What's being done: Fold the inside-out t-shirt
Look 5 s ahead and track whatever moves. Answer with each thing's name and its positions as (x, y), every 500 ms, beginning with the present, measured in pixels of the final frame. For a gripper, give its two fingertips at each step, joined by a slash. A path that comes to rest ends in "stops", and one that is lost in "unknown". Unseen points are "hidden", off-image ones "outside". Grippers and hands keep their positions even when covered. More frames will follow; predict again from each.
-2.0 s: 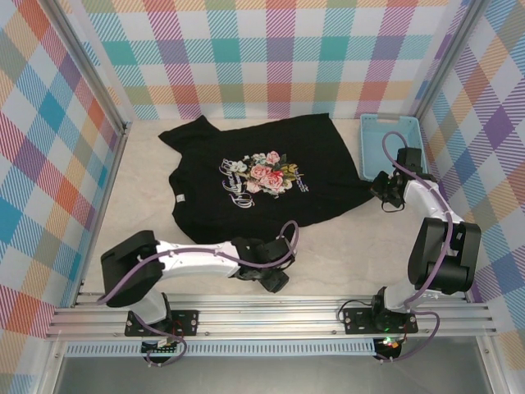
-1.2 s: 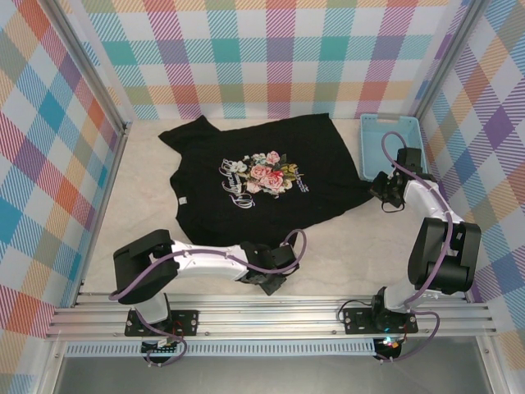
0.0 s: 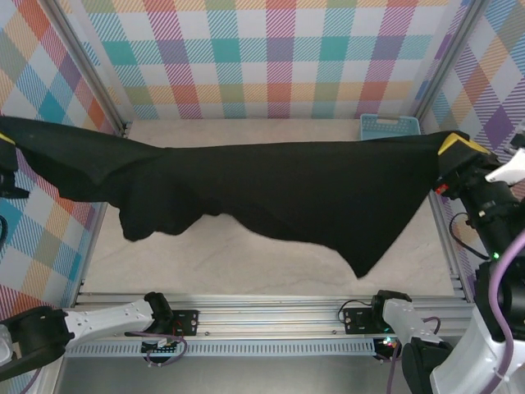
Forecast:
black t-shirt: (250, 184) (271, 199) (279, 189) (246, 176) (267, 205) (267, 204) (264, 200) stops
robot's left gripper: (1, 118)/(1, 118) (116, 5)/(117, 5) (186, 90)/(187, 90) (97, 96)/(97, 96) (93, 65)/(93, 65) (164, 79)/(165, 79) (170, 115)/(189, 111) (177, 188)/(194, 179) (197, 176)/(213, 169) (210, 173)/(228, 168) (231, 266)/(250, 272)
robot's right gripper: (452, 133)/(453, 133) (412, 84)/(412, 84) (404, 100)/(404, 100) (428, 121)/(428, 121) (430, 118)/(430, 118) (346, 103)/(347, 104) (326, 131)/(337, 132) (322, 189)/(333, 190) (327, 178)/(337, 179) (328, 177)/(339, 180) (330, 190)/(342, 193)

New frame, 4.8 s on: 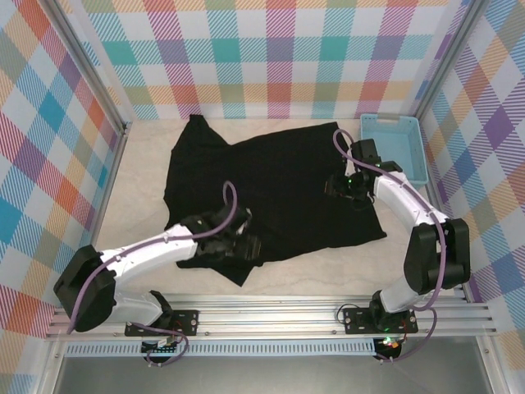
robot's left gripper: (235, 244)/(253, 247) (230, 274)/(247, 280) (236, 279)/(237, 279) (232, 266)/(232, 266) (232, 271)/(232, 271) (219, 263)/(219, 263) (223, 255)/(223, 255) (215, 246)/(216, 246) (186, 226)/(186, 226) (168, 226)/(168, 226) (170, 224)/(170, 224)
robot's right gripper: (330, 190)/(342, 193) (331, 193)/(344, 196) (335, 193)/(348, 196) (338, 196)/(351, 199) (338, 200)/(351, 203) (366, 218)/(379, 226) (378, 230)/(387, 237) (380, 232)/(381, 233) (374, 232)/(375, 233) (374, 236)/(375, 237) (379, 231)/(380, 232)

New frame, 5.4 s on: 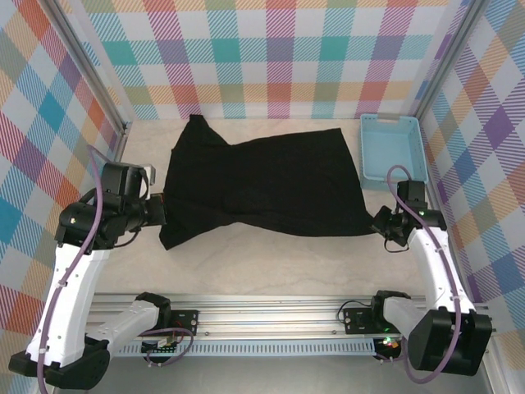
robot's left gripper: (159, 206)/(159, 206) (159, 215)/(159, 215) (167, 224)/(167, 224) (172, 221)/(172, 221) (170, 197)/(170, 197) (172, 184)/(172, 183) (176, 181)/(176, 181) (174, 184)/(174, 184) (170, 183)/(170, 183) (170, 181)/(170, 181) (174, 176)/(183, 174)
robot's right gripper: (380, 227)/(380, 227) (369, 223)/(369, 223) (373, 226)/(373, 226) (369, 224)/(369, 224) (370, 199)/(370, 199) (360, 183)/(360, 183) (353, 178)/(354, 178) (356, 178)/(357, 178) (361, 178)/(361, 178) (356, 176)/(357, 176) (347, 174)/(357, 173)

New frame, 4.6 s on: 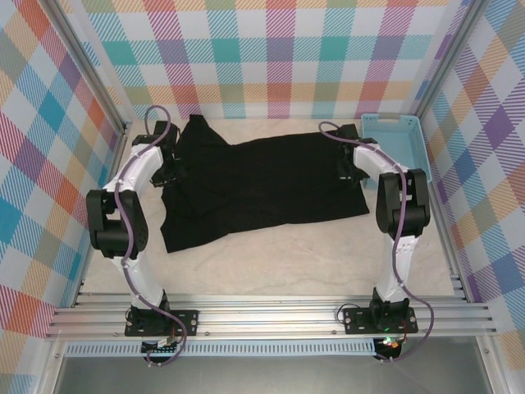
black t-shirt: (255, 182) (255, 182) (255, 182) (255, 182) (255, 182) (255, 181) (255, 181) (255, 181) (257, 190) stops
robot's left gripper: (171, 182)/(171, 182) (171, 176)/(183, 173) (189, 208)/(203, 201) (200, 210)/(205, 207) (205, 184)/(205, 184) (213, 161)/(222, 156) (187, 199)/(200, 193) (176, 203)/(188, 195) (172, 216)/(186, 207) (190, 194)/(202, 186) (202, 179)/(214, 171)
robot's right gripper: (355, 176)/(356, 176) (344, 173)/(355, 172) (330, 174)/(342, 174) (327, 178)/(339, 178) (327, 179)/(339, 179) (327, 182)/(339, 182) (316, 194)/(328, 194) (334, 210)/(345, 210) (338, 227)/(349, 227) (334, 219)/(346, 219) (333, 219)/(345, 219)

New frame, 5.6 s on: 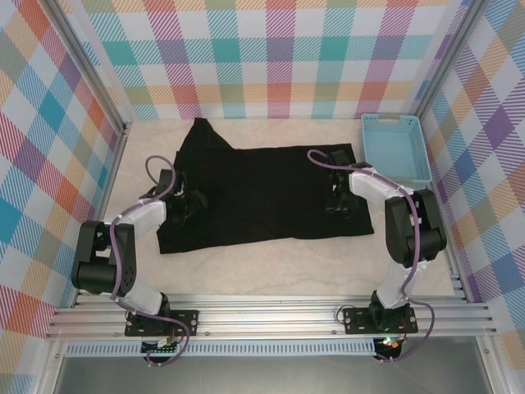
black t-shirt: (258, 193) (257, 200) (256, 208) (255, 215) stops
robot's left gripper: (188, 212)/(202, 203) (183, 238)/(197, 228) (174, 239)/(190, 226) (174, 188)/(190, 175) (176, 186)/(193, 173) (177, 186)/(193, 173) (176, 171)/(193, 160) (185, 146)/(201, 139) (189, 140)/(201, 134) (194, 138)/(198, 136) (199, 134)/(199, 134)
robot's right gripper: (332, 209)/(344, 209) (339, 229)/(351, 229) (334, 230)/(348, 229) (331, 165)/(350, 166) (336, 167)/(353, 166) (335, 165)/(350, 165) (338, 165)/(344, 165) (338, 165)/(344, 165) (337, 165)/(343, 165) stops

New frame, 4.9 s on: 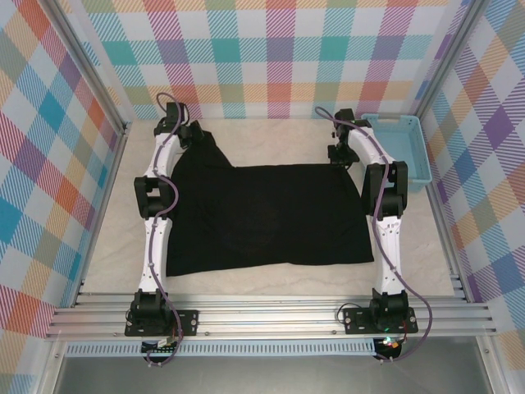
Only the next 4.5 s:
black t-shirt: (255, 214) (258, 209) (258, 209) (259, 220) (262, 227) stops
robot's left gripper: (198, 135)/(198, 135) (195, 128)/(195, 128) (188, 126)/(189, 126) (175, 159)/(175, 159) (172, 181)/(172, 181) (170, 187)/(170, 187) (178, 219)/(178, 219) (180, 221)/(180, 221) (183, 233)/(183, 233) (186, 240)/(186, 239)
robot's right gripper: (337, 164)/(340, 164) (341, 151)/(341, 151) (344, 160)/(345, 160) (349, 180)/(349, 180) (357, 185)/(357, 185) (357, 181)/(357, 181) (361, 197)/(364, 197) (364, 200)/(364, 200) (363, 203)/(365, 202) (285, 209)/(296, 203)

